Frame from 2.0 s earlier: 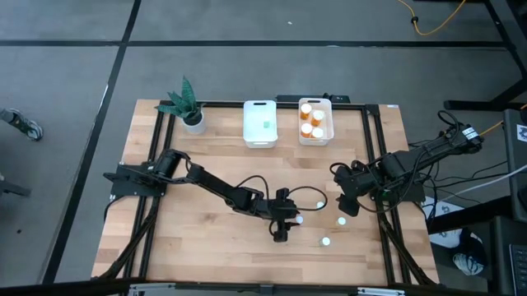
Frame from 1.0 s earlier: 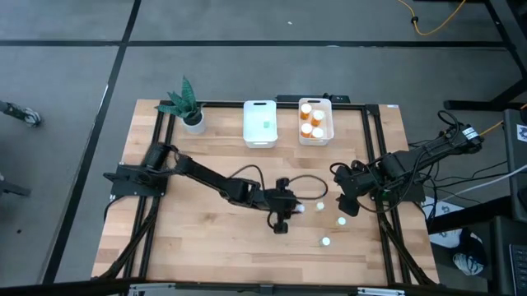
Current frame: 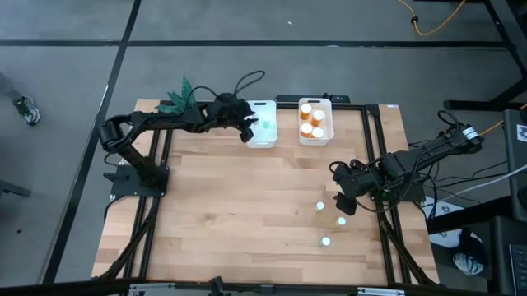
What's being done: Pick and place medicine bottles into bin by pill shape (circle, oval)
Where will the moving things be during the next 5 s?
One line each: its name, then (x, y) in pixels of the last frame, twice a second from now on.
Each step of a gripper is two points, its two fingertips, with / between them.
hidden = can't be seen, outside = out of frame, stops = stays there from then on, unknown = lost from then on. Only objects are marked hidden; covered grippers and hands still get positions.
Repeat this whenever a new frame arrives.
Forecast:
robot's left gripper: (256, 116)/(258, 120) (256, 115)/(258, 119) (256, 113)/(259, 117) (256, 116)/(258, 119) (256, 115)/(259, 120) (259, 110)/(262, 117) (277, 120)/(279, 128) (283, 156)/(284, 165) (283, 162)/(285, 171) (283, 162)/(285, 172) (282, 158)/(285, 168)
robot's right gripper: (334, 198)/(339, 184) (333, 198)/(338, 184) (333, 198)/(338, 184) (333, 198)/(338, 184) (333, 198)/(338, 184) (333, 198)/(338, 184) (336, 202)/(341, 188) (353, 219)/(359, 205) (353, 238)/(357, 225) (348, 235)/(350, 228) (346, 234)/(350, 228)

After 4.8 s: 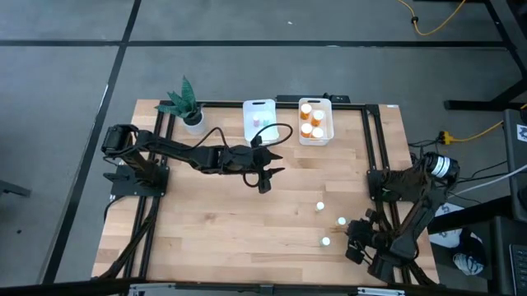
light green medicine bottle: (340, 222) (340, 222) (340, 222) (338, 221) (335, 218) (333, 215) (330, 213) stops
robot's right gripper: (346, 232)/(349, 226) (344, 229)/(348, 222) (338, 226)/(342, 220) (335, 224)/(339, 218) (333, 221)/(337, 215) (330, 220)/(334, 214) (327, 216)/(331, 210) (329, 217)/(333, 211) (338, 218)/(341, 212) (338, 217)/(340, 212) (351, 200)/(351, 200)

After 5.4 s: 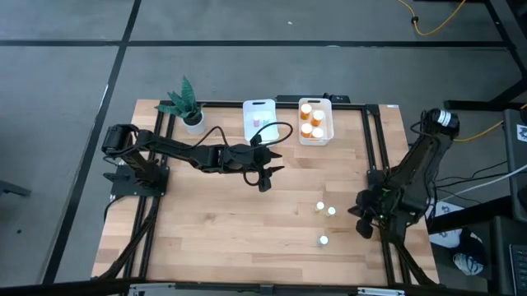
light green medicine bottle: (329, 211) (329, 211) (329, 211) (328, 209) (326, 207) (325, 208) (324, 208) (322, 204) (319, 195) (315, 187) (312, 181)
robot's right gripper: (349, 211)/(349, 211) (340, 219)/(340, 219) (333, 220)/(333, 220) (328, 217)/(328, 217) (324, 215)/(324, 215) (326, 217)/(326, 217) (324, 215)/(324, 215) (322, 210)/(322, 210) (319, 202)/(319, 202) (315, 195)/(315, 195) (311, 187)/(311, 187)

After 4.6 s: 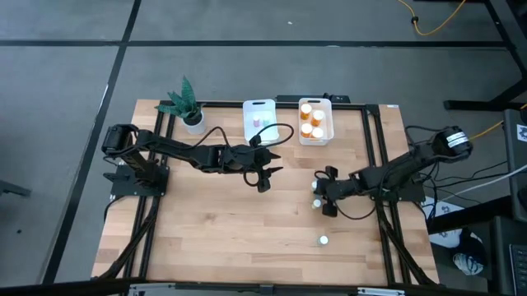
light green medicine bottle: (315, 186) (311, 179) (308, 173) (302, 169) (296, 165) (291, 162) (291, 162) (291, 162) (291, 162) (291, 162) hidden
robot's left gripper: (280, 158)/(283, 167) (280, 158)/(282, 167) (280, 158)/(282, 167) (280, 158)/(282, 167) (280, 158)/(282, 167) (280, 149)/(284, 157) (294, 151)/(295, 160) (290, 152)/(293, 162) (286, 155)/(288, 166) (288, 154)/(288, 165) (284, 160)/(285, 171)
robot's right gripper: (314, 193)/(314, 193) (311, 186)/(311, 186) (309, 178)/(309, 178) (307, 169)/(307, 169) (308, 167)/(308, 167) (304, 157)/(304, 157) (327, 155)/(327, 155) (337, 153)/(337, 153) (337, 154)/(337, 154) (335, 158)/(335, 158) (335, 159)/(335, 159)

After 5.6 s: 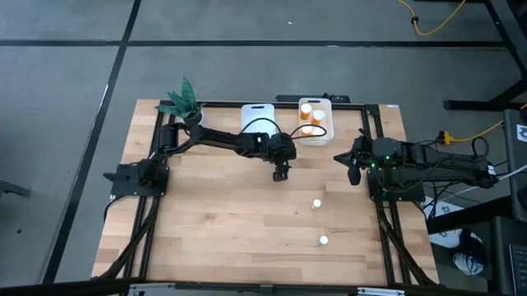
robot's left gripper: (290, 156)/(291, 167) (295, 165)/(296, 177) (292, 172)/(294, 184) (271, 165)/(272, 176) (251, 146)/(254, 156) (266, 152)/(269, 163) (258, 163)/(259, 175) (241, 154)/(243, 167) stops
robot's right gripper: (335, 159)/(335, 159) (335, 159)/(335, 159) (335, 159)/(335, 159) (335, 159)/(335, 159) (335, 159)/(335, 159) (335, 159)/(335, 159) (330, 160)/(331, 156) (331, 188)/(332, 181) (327, 207)/(326, 199) (322, 207)/(320, 196) (312, 208)/(310, 198)

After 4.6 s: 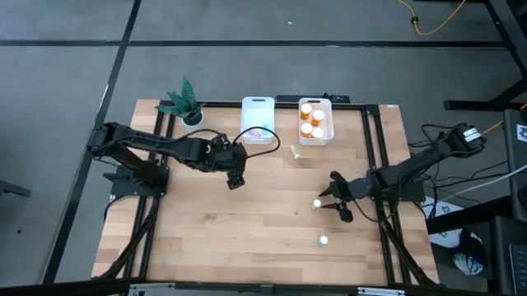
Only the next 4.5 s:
yellow medicine bottle: (316, 204) (315, 201) (305, 180) (286, 120) (262, 114) stops
robot's right gripper: (321, 207)/(319, 197) (310, 207)/(308, 197) (298, 190)/(297, 184) (277, 118)/(280, 114) (253, 116)/(255, 112) (254, 115)/(257, 110) (254, 116)/(258, 110) (276, 124)/(280, 117) (330, 190)/(332, 181) (344, 232)/(345, 224)

